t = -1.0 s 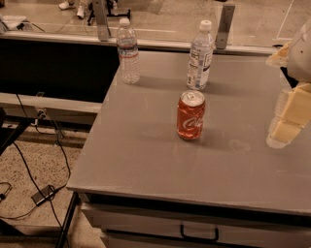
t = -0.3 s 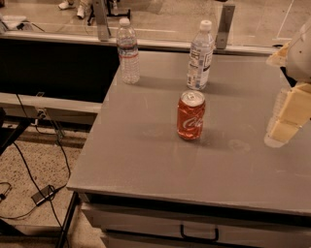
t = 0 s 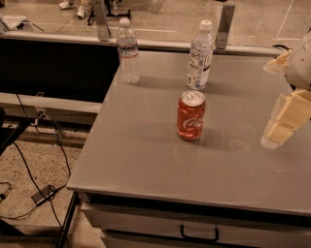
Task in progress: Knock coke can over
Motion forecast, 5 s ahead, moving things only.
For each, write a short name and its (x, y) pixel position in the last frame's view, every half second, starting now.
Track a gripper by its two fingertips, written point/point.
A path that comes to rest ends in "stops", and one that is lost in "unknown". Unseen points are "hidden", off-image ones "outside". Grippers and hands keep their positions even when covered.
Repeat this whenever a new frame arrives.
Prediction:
red coke can: (191, 115) (191, 115) (191, 115) (191, 115) (191, 115) (191, 115) (191, 115) (191, 115) (191, 115) (191, 112) (191, 107)
robot gripper: (267, 145)/(265, 68) (253, 149)/(251, 77) (249, 148)/(247, 76) (241, 139)/(240, 72) (221, 131)/(222, 68) (202, 130)/(206, 71) (187, 139)/(193, 83) (182, 141)/(188, 91) (179, 136)/(185, 99) (179, 126)/(184, 103) (183, 118)/(188, 97)

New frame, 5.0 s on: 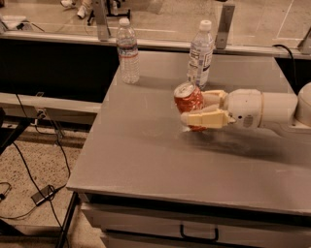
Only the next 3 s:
red coke can: (191, 107) (201, 96) (205, 92) (206, 101) (201, 112) (193, 120) (188, 131)
robot gripper: (183, 118)/(188, 97) (193, 107)/(194, 88) (199, 106)/(198, 86) (202, 117)/(198, 94) (199, 128)/(194, 102) (192, 137)/(185, 110) (188, 146)/(179, 120)

